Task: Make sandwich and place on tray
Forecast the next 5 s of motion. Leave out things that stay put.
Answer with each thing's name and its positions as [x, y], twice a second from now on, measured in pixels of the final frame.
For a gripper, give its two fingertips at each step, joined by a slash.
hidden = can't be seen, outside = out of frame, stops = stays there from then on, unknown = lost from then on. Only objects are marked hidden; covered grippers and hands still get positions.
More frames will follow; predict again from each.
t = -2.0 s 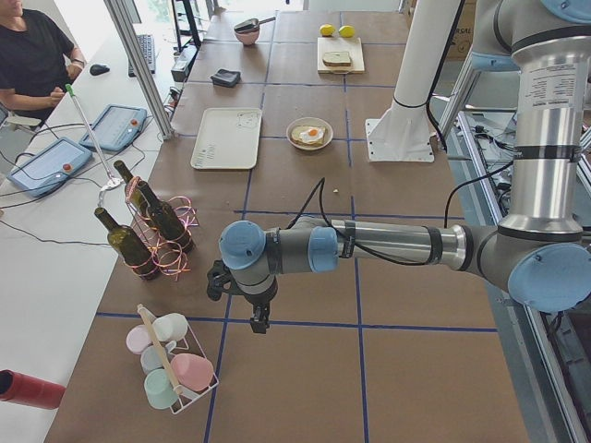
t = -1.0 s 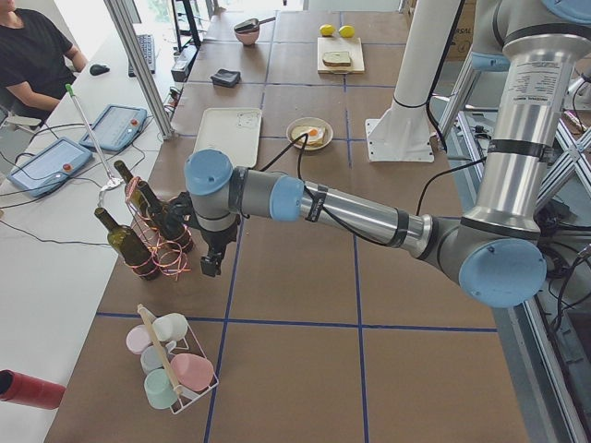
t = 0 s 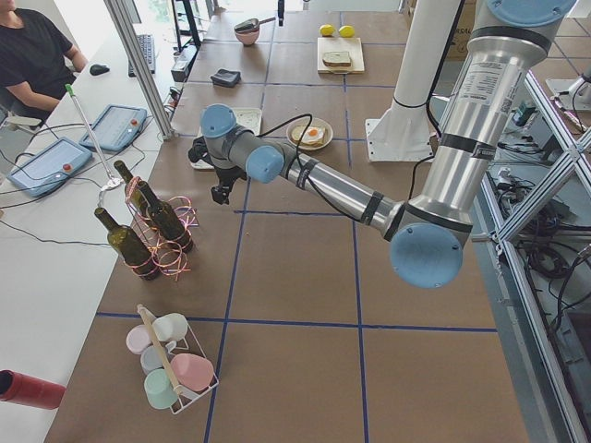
plain bread slice: [336, 58] [336, 58] [336, 58] [336, 58] [336, 58] [336, 58] [336, 58] [334, 59] [328, 59] [316, 64] [310, 92]
robot's left gripper: [227, 202]/[243, 181] [244, 184]/[253, 161] [259, 172]/[264, 149] [262, 166]/[266, 144] stops
robot's right gripper: [283, 28]/[284, 22] [301, 36]/[303, 31] [323, 46]/[324, 39] [334, 54]/[335, 47] [338, 57]/[338, 51] [340, 57]/[340, 52] [340, 58]/[340, 53] [339, 58]/[339, 56] [334, 54]/[334, 53] [319, 56]/[319, 56] [305, 80]/[305, 80]

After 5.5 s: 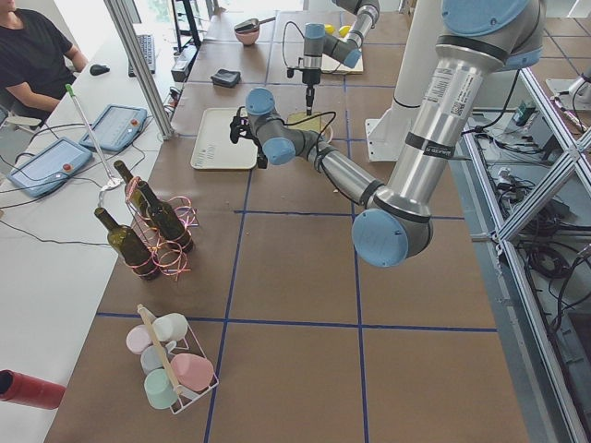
plain bread slice: [305, 123] [306, 126] [307, 129] [307, 130] [307, 130] [307, 130] [307, 130] [305, 128] [279, 127] [250, 126] [229, 126]
round cream plate: [309, 134] [309, 134] [309, 134] [309, 134] [309, 134] [309, 134] [309, 134] [308, 130] [282, 129] [254, 128] [233, 129]
bread slice with fried egg: hidden hidden hidden hidden [308, 135] [308, 135] [308, 135] [306, 132] [280, 131] [252, 130] [231, 130]
robot's left gripper: [265, 166]/[268, 144] [265, 167]/[269, 145] [270, 165]/[274, 143] [286, 155]/[287, 136] [310, 157]/[310, 143] [315, 157]/[315, 148] [315, 152]/[315, 150] [313, 146]/[313, 145] [304, 136]/[304, 135] [277, 131]/[276, 130] [249, 139]/[248, 138]
robot's right gripper: [309, 117]/[309, 116] [311, 125]/[311, 125] [305, 116]/[306, 113] [286, 90]/[289, 84] [280, 75]/[280, 67] [279, 72]/[279, 63] [279, 71]/[279, 63] [279, 70]/[278, 61] [279, 67]/[279, 59] [281, 52]/[279, 43] [279, 37]/[276, 28]

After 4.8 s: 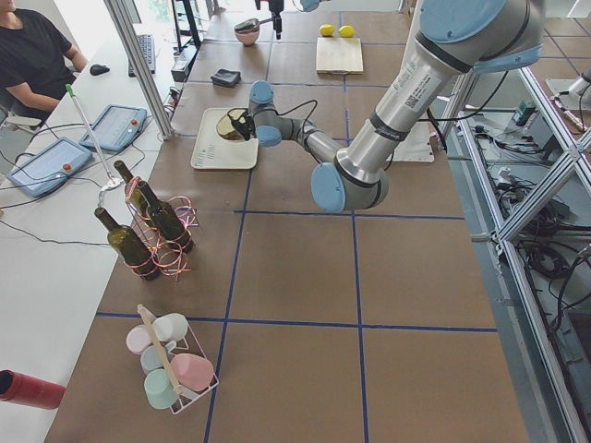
plain bread slice: [231, 126] [225, 128] [219, 131] stops
round cream plate: [235, 127] [229, 131] [223, 134] stops
bread slice with fried egg: [234, 129] [228, 132] [221, 136] stops
robot's left gripper: [258, 137]/[257, 136] [241, 139]/[241, 138] [242, 140]/[239, 137] [254, 153]/[242, 135] [258, 163]/[254, 143] [242, 177]/[248, 158] [221, 210]/[236, 191] [221, 242]/[236, 217] [227, 286]/[238, 258] [232, 306]/[245, 276] [249, 327]/[260, 294]
robot's right gripper: [280, 41]/[277, 32] [279, 31]/[276, 22] [278, 28]/[276, 20] [278, 27]/[276, 19] [278, 22]/[276, 14] [279, 16]/[276, 8] [281, 6]/outside [283, 4]/outside [287, 4]/outside [287, 6]/[288, 0] [289, 5]/[290, 0]

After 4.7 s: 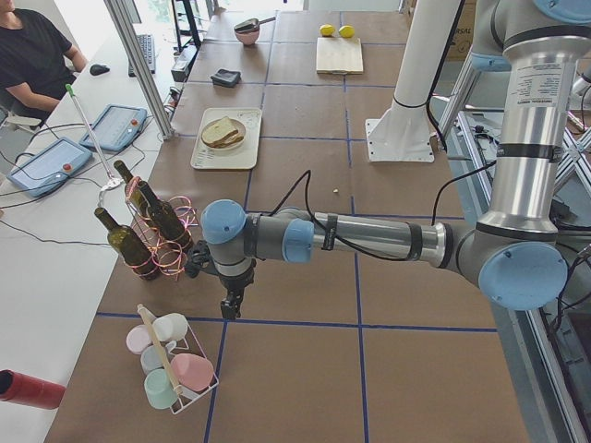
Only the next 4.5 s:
robot's left gripper: [238, 315]/[250, 284] [251, 328]/[262, 296] [250, 328]/[261, 295] [248, 326]/[260, 293] [250, 327]/[260, 295] [251, 325]/[256, 292] stops

